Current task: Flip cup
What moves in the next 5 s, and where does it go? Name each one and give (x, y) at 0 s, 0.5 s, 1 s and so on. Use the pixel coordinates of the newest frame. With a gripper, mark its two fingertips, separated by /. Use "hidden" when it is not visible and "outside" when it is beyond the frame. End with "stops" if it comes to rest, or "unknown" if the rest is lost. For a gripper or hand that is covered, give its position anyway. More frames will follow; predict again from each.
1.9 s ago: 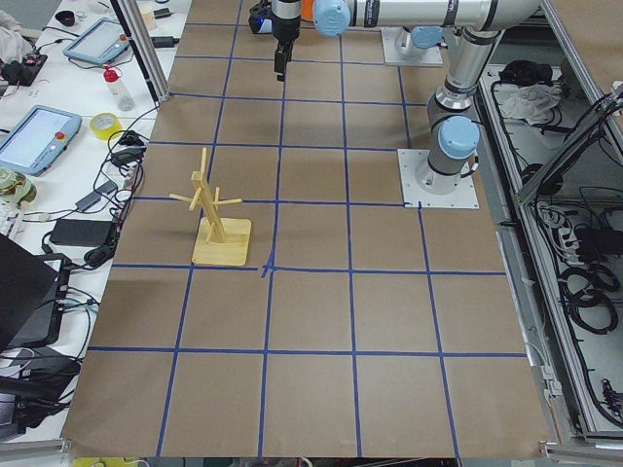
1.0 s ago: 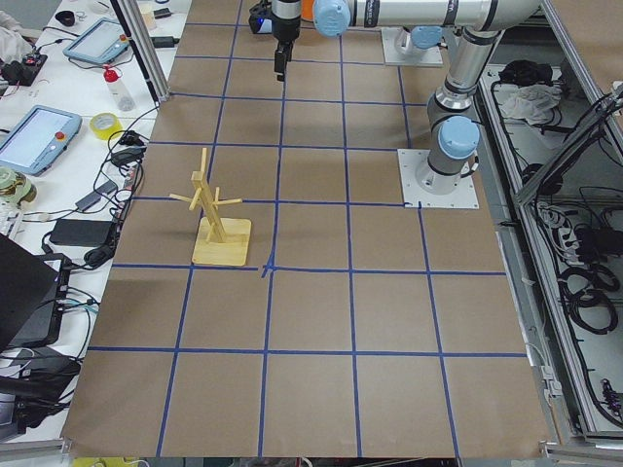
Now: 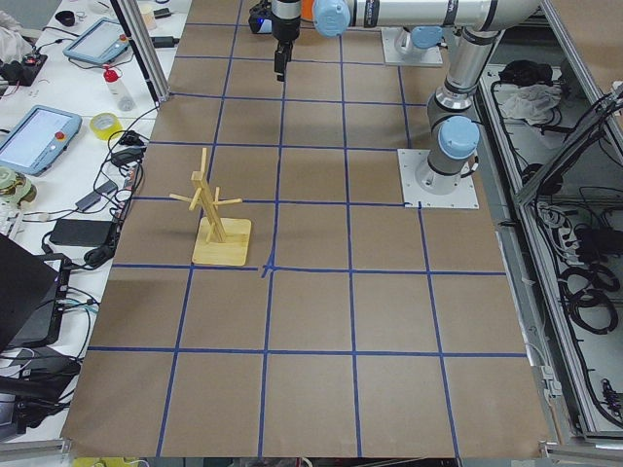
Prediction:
light blue cup: (265, 25) (265, 25) (265, 25) (265, 25) (265, 25) (265, 25) (262, 39) (259, 58) (256, 76) (260, 90) (268, 102)
left gripper: outside outside outside outside (253, 23)/(274, 23) (255, 25)/(274, 25) (252, 38)/(272, 38) (249, 56)/(269, 56) (245, 73)/(267, 73) (250, 87)/(272, 87) (258, 98)/(279, 98)
right gripper: (280, 81)/(283, 71) (280, 81)/(283, 71) (281, 81)/(284, 72) (281, 82)/(284, 72) (281, 83)/(284, 73) (281, 83)/(284, 73) (281, 85)/(284, 75) (280, 88)/(283, 77) (279, 91)/(282, 80) stops

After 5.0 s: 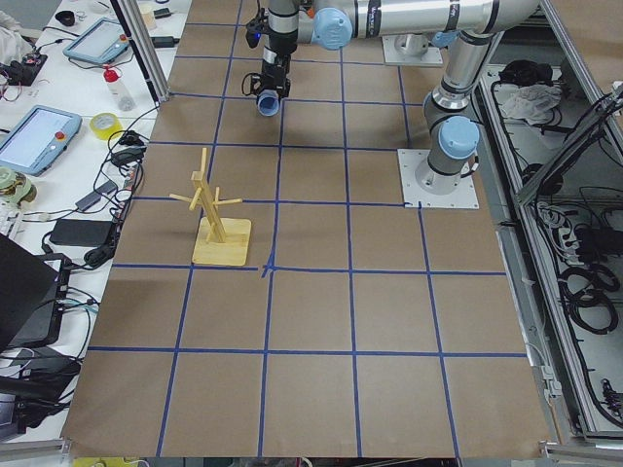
left gripper: (258, 98)/(279, 98) (255, 86)/(278, 86) (252, 75)/(276, 75) outside outside outside outside outside outside outside outside
right gripper: (278, 94)/(281, 84) (278, 94)/(281, 84) (278, 95)/(280, 84) (273, 104)/(275, 91) (269, 109)/(270, 95) (267, 109)/(267, 93) (265, 109)/(264, 91) (266, 108)/(264, 90) (266, 105)/(264, 89) (263, 97)/(262, 85) (261, 90)/(260, 82)

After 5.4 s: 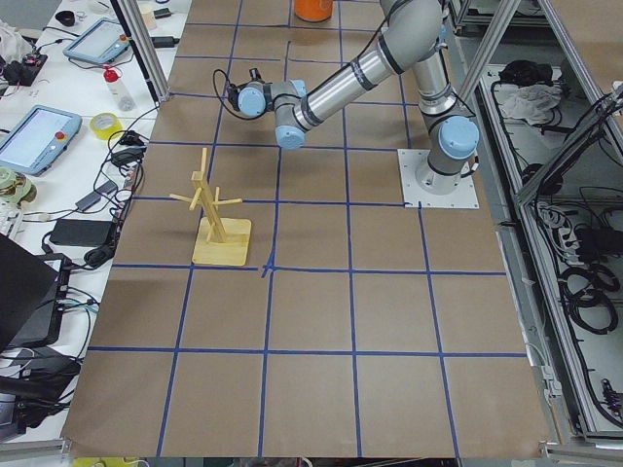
light blue cup: hidden hidden (238, 127) (236, 135) (233, 146) (234, 151) stops
right gripper: (259, 84)/(258, 79) (251, 98)/(252, 93) (243, 113)/(245, 108) (238, 127)/(241, 122) (236, 138)/(239, 133) (238, 142)/(243, 135) (238, 141)/(250, 128) (248, 129)/(261, 113) (268, 101)/(274, 88) (277, 87)/(282, 75) (286, 73)/(290, 61)

